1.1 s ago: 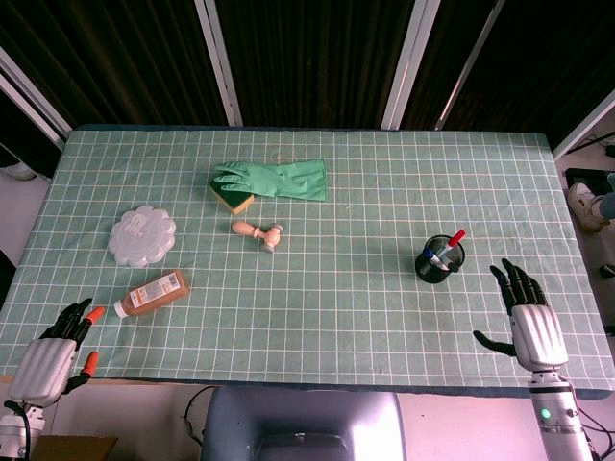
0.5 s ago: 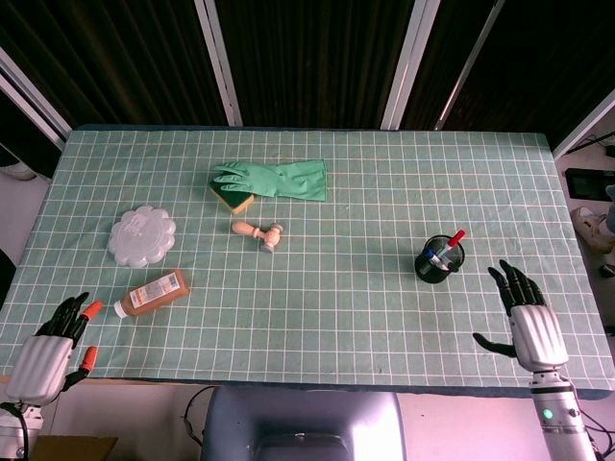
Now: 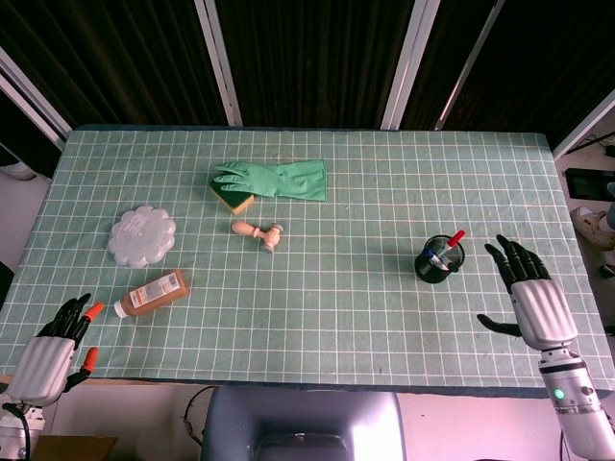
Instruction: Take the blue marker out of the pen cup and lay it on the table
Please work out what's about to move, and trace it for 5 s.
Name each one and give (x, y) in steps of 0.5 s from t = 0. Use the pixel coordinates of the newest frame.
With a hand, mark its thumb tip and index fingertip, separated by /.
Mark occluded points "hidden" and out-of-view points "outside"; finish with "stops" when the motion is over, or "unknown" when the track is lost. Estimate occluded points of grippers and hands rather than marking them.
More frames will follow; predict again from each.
right robot hand: (478, 316)/(485, 245) (460, 282)/(450, 211) (437, 262)/(405, 203) (431, 257)/(408, 226) (428, 255)/(409, 237) (428, 255)/(416, 242) (429, 255)/(422, 245) (428, 255)/(425, 248) (427, 253)/(426, 247) (428, 251)/(427, 245) (431, 246)/(430, 238)

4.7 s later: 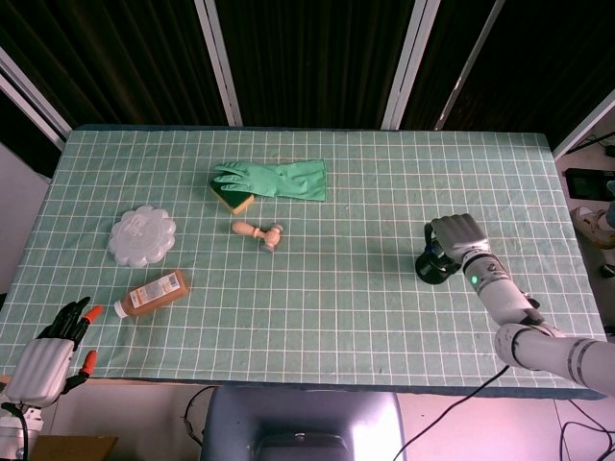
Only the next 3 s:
blue-capped marker: (435, 257) (437, 251) (424, 239) hidden hidden (371, 247) (371, 247)
right robot hand: (430, 250)/(429, 244) (431, 243)/(430, 234) (401, 233)/(399, 225) (379, 232)/(376, 223) (368, 247)/(363, 237) (371, 257)/(353, 210) (420, 261)/(406, 195)

